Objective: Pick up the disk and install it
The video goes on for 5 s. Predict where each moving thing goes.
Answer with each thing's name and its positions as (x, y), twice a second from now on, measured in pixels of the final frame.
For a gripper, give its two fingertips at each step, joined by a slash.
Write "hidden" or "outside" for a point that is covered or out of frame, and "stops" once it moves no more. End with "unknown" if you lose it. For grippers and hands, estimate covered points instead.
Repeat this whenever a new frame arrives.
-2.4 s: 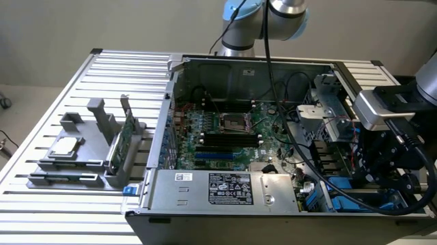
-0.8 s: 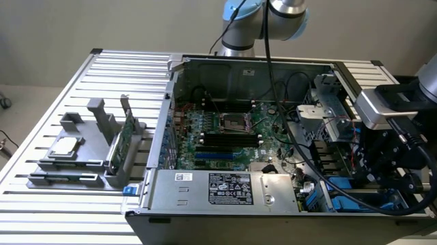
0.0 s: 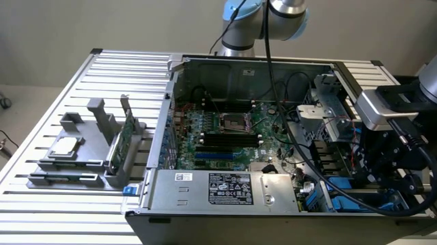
gripper: (360, 183)/(360, 183) (360, 183)/(360, 183) (360, 183)/(360, 184) (360, 184)/(360, 184) (360, 184)/(360, 185) (359, 185)/(360, 185) (360, 184)/(360, 185) (363, 182)/(363, 182) (365, 180)/(365, 181) (370, 176)/(370, 176) (371, 175)/(371, 175)

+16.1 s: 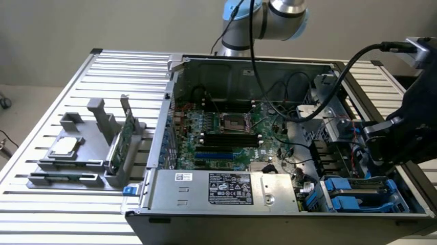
gripper: (372, 173)/(371, 173) (372, 173)/(371, 173) (372, 173)/(372, 173) (372, 173)/(372, 173) (372, 173)/(372, 173) (373, 173)/(372, 173) (373, 173)/(372, 173) (373, 173)/(372, 173) (375, 172)/(374, 172) (379, 171)/(379, 171) (381, 171)/(381, 170)

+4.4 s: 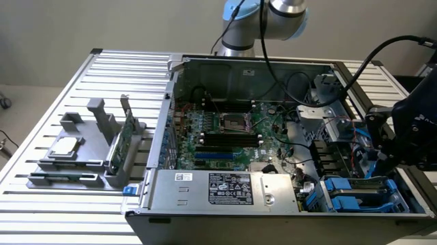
gripper: (378, 171)/(378, 171) (381, 171)/(381, 170) (382, 171)/(382, 170) (383, 171)/(383, 170) (386, 172)/(382, 169) (387, 173)/(382, 169) (390, 175)/(380, 168) (389, 176)/(380, 168) (390, 177)/(380, 170) (392, 178)/(383, 170) (394, 178)/(384, 171)

